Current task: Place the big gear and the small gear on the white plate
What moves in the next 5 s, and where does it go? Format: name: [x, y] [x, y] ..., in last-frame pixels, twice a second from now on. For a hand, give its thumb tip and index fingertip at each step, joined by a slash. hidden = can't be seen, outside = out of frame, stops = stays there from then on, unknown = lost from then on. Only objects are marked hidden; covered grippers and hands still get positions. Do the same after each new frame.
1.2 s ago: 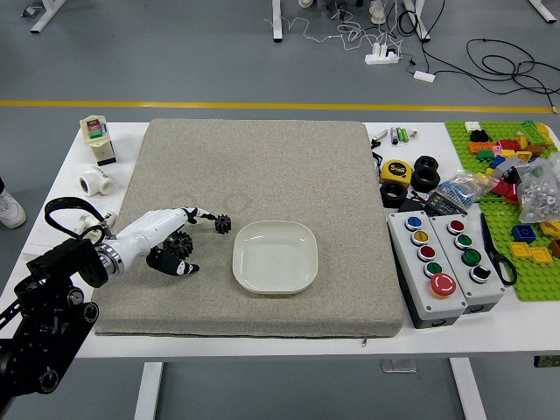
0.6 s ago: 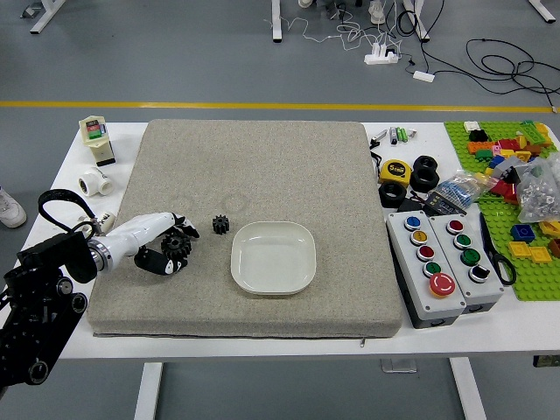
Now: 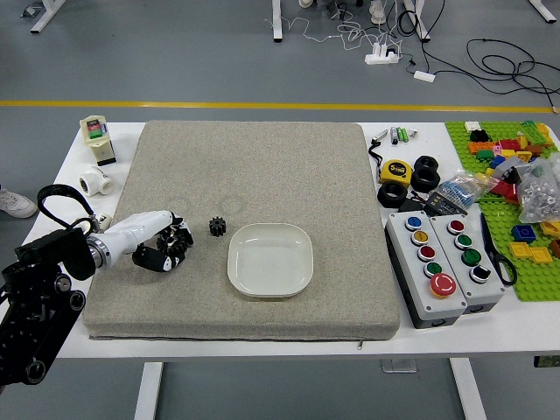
big black gear: [172, 242] [174, 232] [203, 234] [247, 254] [262, 269] stops
white and black robot hand: [182, 255]/[191, 243] [186, 245]/[193, 235] [214, 248]/[222, 238] [252, 271]/[269, 241] [262, 278]/[286, 211] [240, 252]/[260, 198] [219, 230]/[235, 196] [218, 233]/[235, 205] [216, 241]/[234, 210] [215, 241]/[228, 225] [213, 235]/[220, 228]

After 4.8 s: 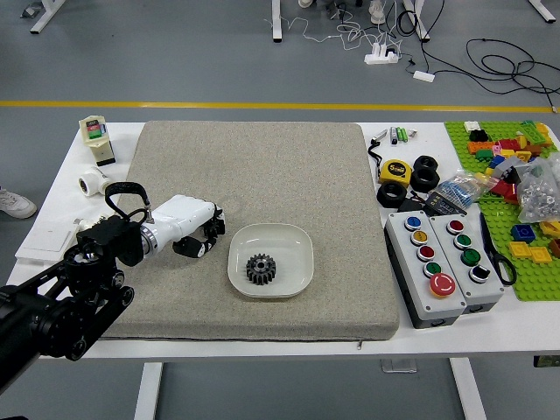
small black gear: [212, 228] [208, 221] [223, 210] [272, 226] [288, 258] stops
white and black robot hand: [214, 239]/[221, 232] [211, 230]/[219, 223] [225, 219]/[234, 210] [272, 234]/[283, 228] [288, 266]/[310, 199] [266, 232]/[271, 157] [216, 187]/[204, 132] [162, 163]/[152, 148] [127, 151]/[133, 150] [114, 150]/[142, 155] [108, 149]/[140, 154]

